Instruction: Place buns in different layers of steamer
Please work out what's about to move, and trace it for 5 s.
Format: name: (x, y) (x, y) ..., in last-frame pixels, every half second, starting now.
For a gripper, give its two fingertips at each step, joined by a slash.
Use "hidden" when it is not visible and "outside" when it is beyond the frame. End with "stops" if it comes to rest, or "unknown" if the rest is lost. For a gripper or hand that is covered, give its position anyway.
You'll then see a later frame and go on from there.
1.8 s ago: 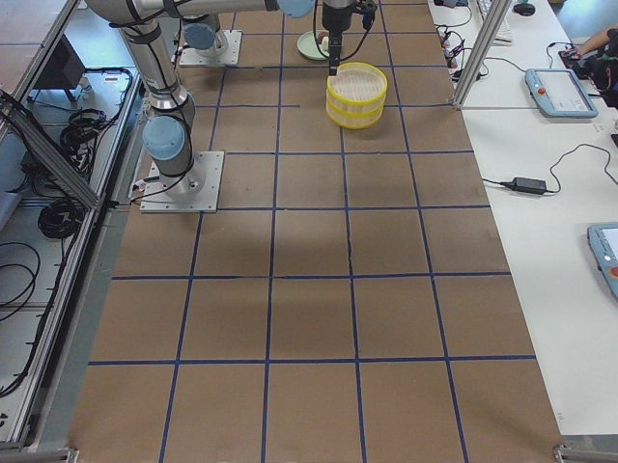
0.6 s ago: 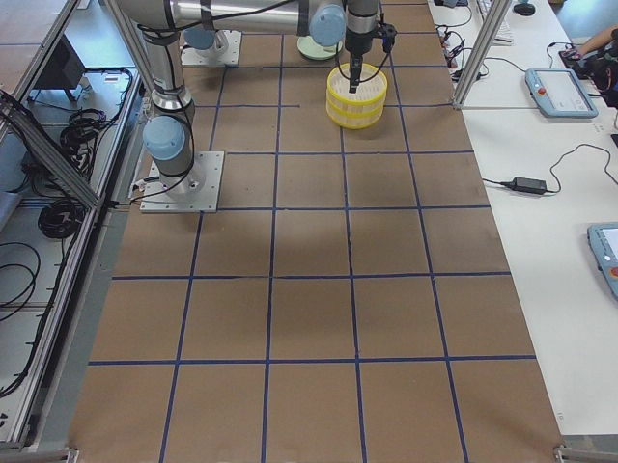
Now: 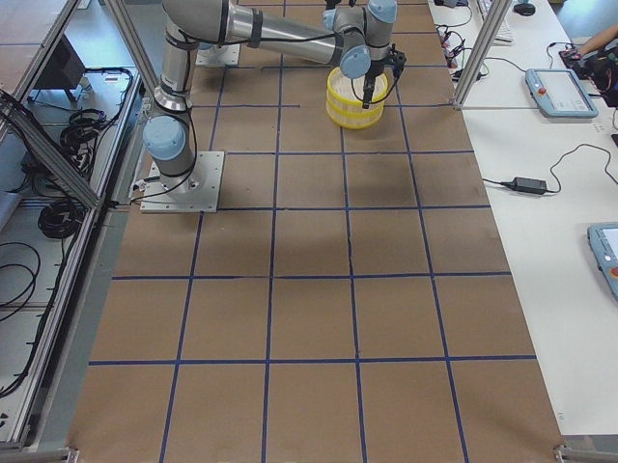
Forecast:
yellow steamer layer: (357, 89) (357, 89) (356, 89) (356, 90) (362, 94) (364, 97) stops
right gripper: (366, 109)/(366, 104) (358, 112)/(359, 108) (355, 109)/(356, 105) (355, 108)/(356, 105) (361, 114)/(361, 111) (363, 118)/(363, 115) stops
left gripper: (327, 25)/(336, 25) (336, 39)/(345, 39) (338, 41)/(346, 41) (339, 41)/(347, 41) (342, 45)/(350, 45) (344, 52)/(353, 52) (347, 62)/(356, 62) (349, 73)/(359, 73) (350, 70)/(361, 70) (350, 56)/(361, 56) (346, 43)/(357, 43)

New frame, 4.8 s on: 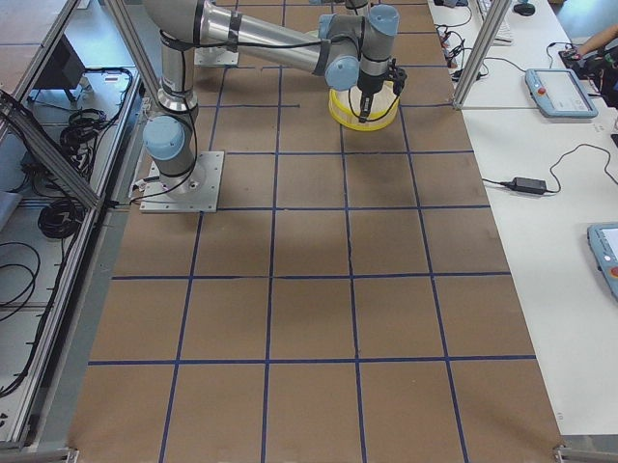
yellow steamer layer: (364, 104) (367, 96) (368, 90) (366, 89) (364, 88) (362, 88) stops
brown bun: hidden hidden hidden hidden hidden hidden hidden hidden hidden (358, 55) (355, 72)
right gripper: (363, 123)/(363, 120) (361, 114)/(361, 111) (358, 107)/(359, 105) (356, 106)/(357, 103) (353, 104)/(354, 102) (350, 105)/(351, 101) (347, 106)/(348, 101) (350, 103)/(350, 99) (350, 96)/(350, 91) (343, 80)/(344, 76) (342, 81)/(343, 76)
left gripper: (350, 46)/(361, 46) (338, 37)/(349, 37) (330, 32)/(340, 32) (328, 35)/(338, 35) (327, 38)/(336, 38) (329, 39)/(338, 39) (332, 40)/(341, 40) (337, 38)/(346, 38) (344, 41)/(353, 41) (353, 50)/(363, 49) (351, 50)/(361, 50)

